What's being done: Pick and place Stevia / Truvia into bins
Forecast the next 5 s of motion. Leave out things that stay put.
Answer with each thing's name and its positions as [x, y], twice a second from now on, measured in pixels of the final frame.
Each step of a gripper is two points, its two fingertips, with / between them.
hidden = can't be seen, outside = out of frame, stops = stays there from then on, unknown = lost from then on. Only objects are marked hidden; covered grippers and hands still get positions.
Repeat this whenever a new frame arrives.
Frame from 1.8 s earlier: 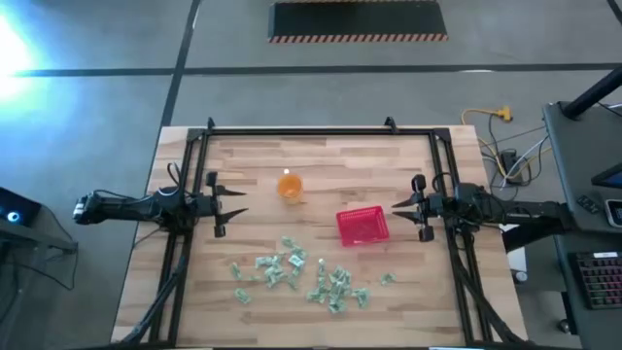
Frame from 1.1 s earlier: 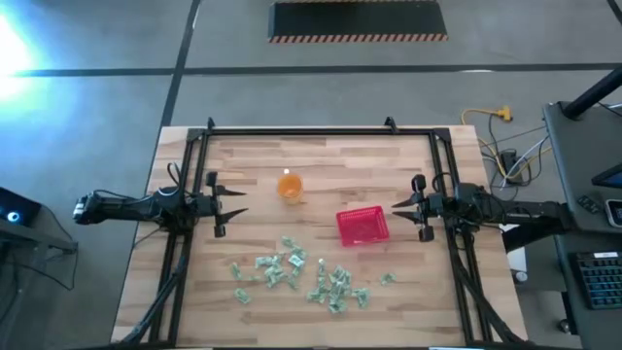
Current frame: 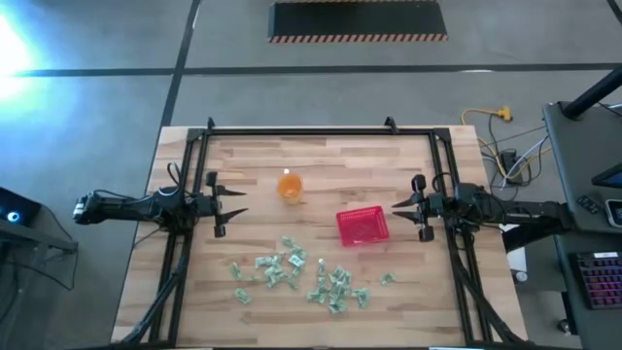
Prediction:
robot's left gripper: [248, 198]/[250, 210] [248, 198]/[250, 210] [247, 195]/[249, 207] [237, 186]/[238, 199] [238, 179]/[239, 194] [265, 190]/[265, 204] [276, 197]/[276, 210] [280, 204]/[279, 216] stops
robot's right gripper: [392, 212]/[392, 208] [394, 210]/[393, 206] [403, 203]/[402, 199] [405, 203]/[404, 198] [408, 199]/[407, 195] [412, 194]/[412, 190] [384, 207]/[383, 203] [379, 246]/[378, 242] [390, 275]/[389, 271] stops

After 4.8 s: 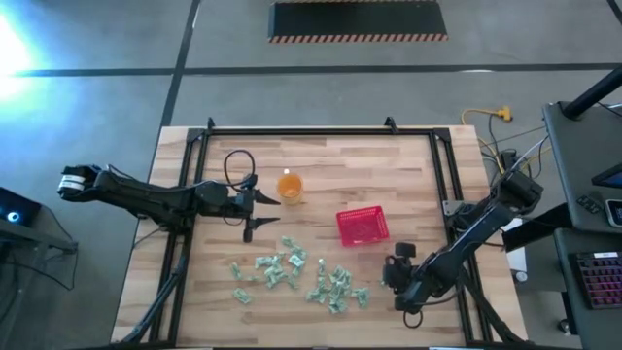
green sweetener packet: [387, 279] [387, 279] hidden [369, 249] [361, 225] [356, 225] stops
robot's left gripper: [281, 204]/[280, 217] [281, 204]/[280, 217] [281, 204]/[280, 217] [281, 204]/[280, 217] [281, 204]/[280, 217] [281, 224]/[280, 236] [289, 232]/[287, 243] [288, 236]/[287, 242] [288, 238]/[288, 239] [289, 236]/[288, 241] [293, 238]/[292, 243]
robot's right gripper: [390, 281]/[390, 271] [389, 278]/[390, 272] [385, 270]/[385, 269] [370, 244]/[370, 243] [367, 224]/[368, 222] [368, 229]/[370, 221] [372, 241]/[374, 233] [373, 244]/[375, 237] stops

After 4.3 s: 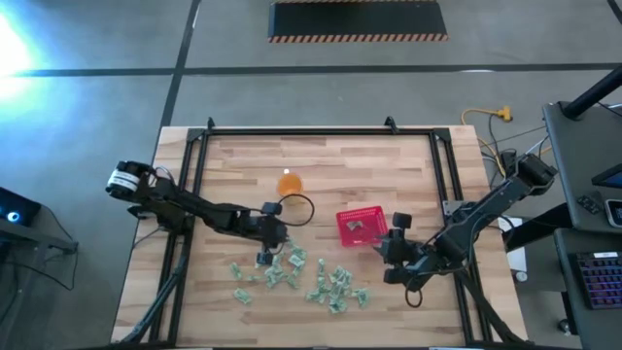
green sweetener packet: [289, 242] [289, 242] [289, 242] [289, 242] [289, 242] [289, 242] [297, 239] [320, 231] [343, 225] [348, 227] [347, 228]
robot's left gripper: [288, 237]/[288, 240] [290, 237]/[290, 241] [292, 239]/[292, 242] [299, 237]/[299, 237] [295, 236]/[294, 243] [289, 236]/[288, 243] [292, 237]/[292, 237] [323, 224]/[323, 225] [348, 222]/[348, 223] [349, 216]/[349, 223] [322, 222]/[320, 233]
robot's right gripper: [373, 245]/[374, 238] [373, 245]/[374, 238] [372, 245]/[373, 239] [373, 245]/[374, 239] [374, 244]/[374, 239] [373, 245]/[374, 240] [373, 245]/[373, 240] [373, 245]/[373, 240] [375, 254]/[376, 250] [375, 254]/[376, 250] [364, 282]/[364, 277]

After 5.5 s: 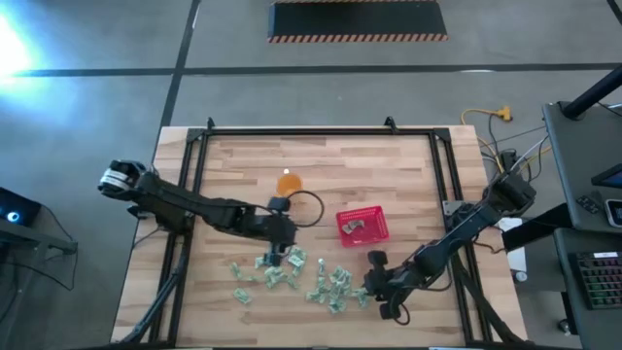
green sweetener packet: [363, 298] [363, 298] [363, 297] [362, 292] [358, 265] [359, 237] [369, 227] [374, 227] stops
robot's left gripper: [297, 230]/[295, 241] [293, 228]/[292, 239] [292, 228]/[291, 239] [292, 228]/[291, 239] [291, 229]/[290, 240] [290, 229]/[290, 240] [291, 229]/[290, 240] [293, 246]/[290, 257] [301, 258]/[298, 269] [302, 259]/[299, 266] [300, 258]/[300, 258]
robot's right gripper: [364, 294]/[363, 288] [364, 295]/[362, 285] [363, 295]/[362, 286] [363, 290]/[363, 289] [361, 274]/[361, 273] [364, 229]/[365, 229] [368, 226]/[369, 223] [367, 231]/[369, 224] stops

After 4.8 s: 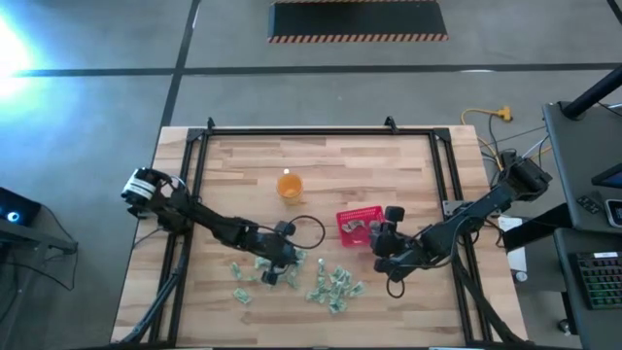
green sweetener packet: [296, 259] [319, 245] [342, 231] [357, 226] [360, 233] stops
green sweetener packet: [357, 290] [357, 290] [357, 290] [357, 290] [357, 290] [357, 290] [357, 290] [356, 289] [356, 289] [358, 268] [360, 242]
robot's left gripper: [298, 261]/[298, 262] [313, 249]/[313, 249] [337, 229]/[337, 229] [355, 225]/[355, 225] [353, 219]/[352, 228] [318, 231]/[315, 242] [294, 225]/[293, 236] stops
robot's right gripper: [368, 232]/[369, 228] [368, 238]/[368, 234] [371, 252]/[371, 248] [372, 255]/[372, 251] [365, 260]/[365, 256] [360, 287]/[359, 282] [359, 291]/[357, 284] [357, 293]/[356, 284] [358, 290]/[357, 284] [362, 284]/[362, 284] [367, 235]/[367, 235]

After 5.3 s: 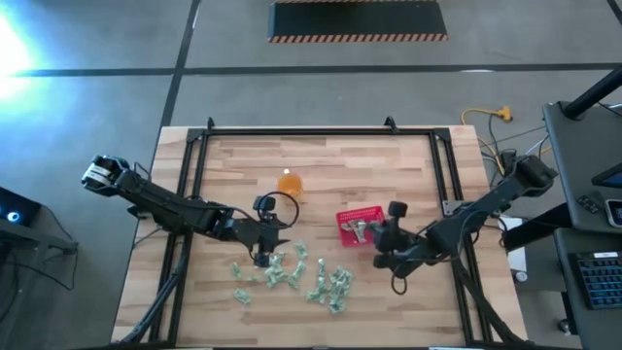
green sweetener packet: [301, 250] [301, 250] hidden hidden hidden hidden hidden hidden [343, 219] [345, 219] [348, 220]
robot's left gripper: [290, 227]/[289, 238] [291, 228]/[290, 239] [299, 247]/[295, 257] [302, 245]/[297, 253] [303, 242]/[299, 250] [303, 244]/[300, 250] [302, 246]/[302, 246] [317, 241]/[317, 241] [338, 215]/[338, 215] [344, 210]/[344, 210] [351, 216]/[351, 216]
robot's right gripper: [367, 225]/[367, 225] [365, 225]/[366, 220] [364, 227]/[366, 220] [363, 241]/[363, 233] [363, 241]/[363, 235] [363, 241]/[363, 236] [363, 241]/[364, 237] [370, 252]/[370, 248] [374, 264]/[373, 260] stops

